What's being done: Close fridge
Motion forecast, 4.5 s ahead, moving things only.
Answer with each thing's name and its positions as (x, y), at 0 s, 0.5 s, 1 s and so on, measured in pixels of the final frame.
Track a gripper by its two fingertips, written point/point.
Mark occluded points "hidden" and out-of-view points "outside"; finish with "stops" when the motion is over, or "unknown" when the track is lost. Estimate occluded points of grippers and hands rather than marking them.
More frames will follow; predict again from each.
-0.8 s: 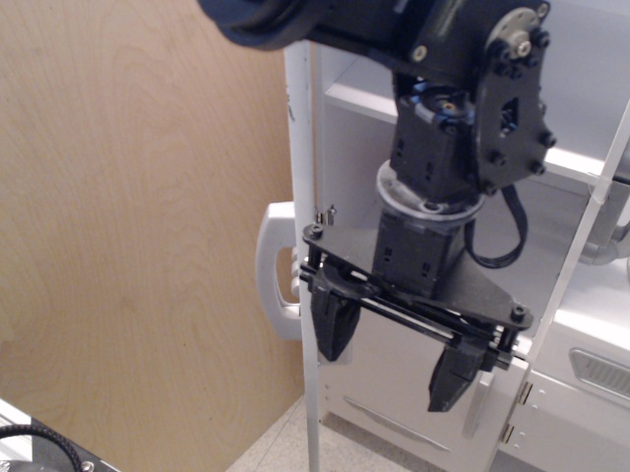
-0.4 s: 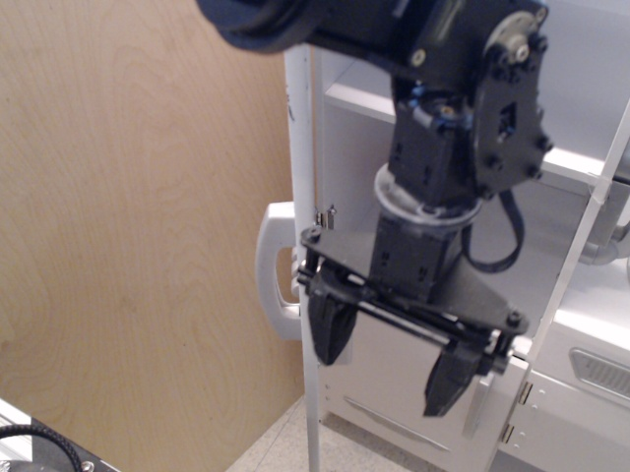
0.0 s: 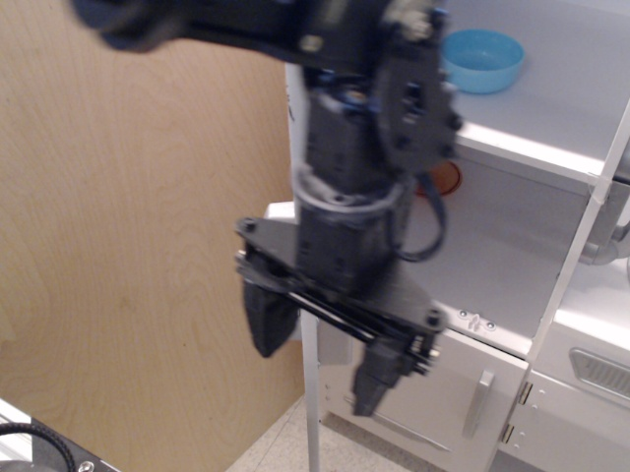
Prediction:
white fridge door: (307, 236) (307, 236) (307, 236) (307, 236) (341, 236) (411, 198) (454, 171) (458, 164) stops
black robot gripper: (266, 356)/(362, 414) (206, 332)/(292, 394) (155, 278)/(234, 325) (144, 222)/(222, 255) (206, 200)/(288, 229) (280, 150)/(364, 172) (339, 108)/(423, 123) (367, 80)/(450, 89) (372, 65)/(455, 70) (377, 62)/(460, 66)

